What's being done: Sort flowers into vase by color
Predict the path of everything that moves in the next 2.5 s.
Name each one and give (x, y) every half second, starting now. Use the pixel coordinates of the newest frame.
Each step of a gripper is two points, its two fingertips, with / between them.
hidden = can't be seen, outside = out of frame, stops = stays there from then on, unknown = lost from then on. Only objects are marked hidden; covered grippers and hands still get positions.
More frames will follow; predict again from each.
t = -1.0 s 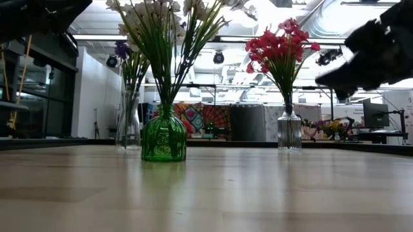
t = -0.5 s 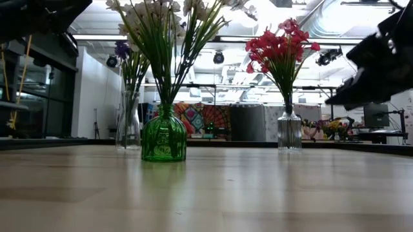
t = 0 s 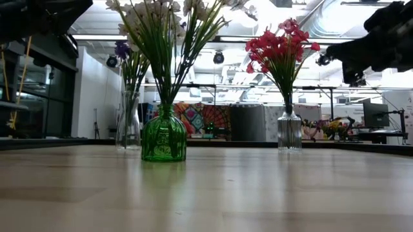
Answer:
robot's left gripper: (92, 1)/outside (93, 3)/(92, 2) (93, 3)/(92, 2) (106, 53)/(106, 52) stops

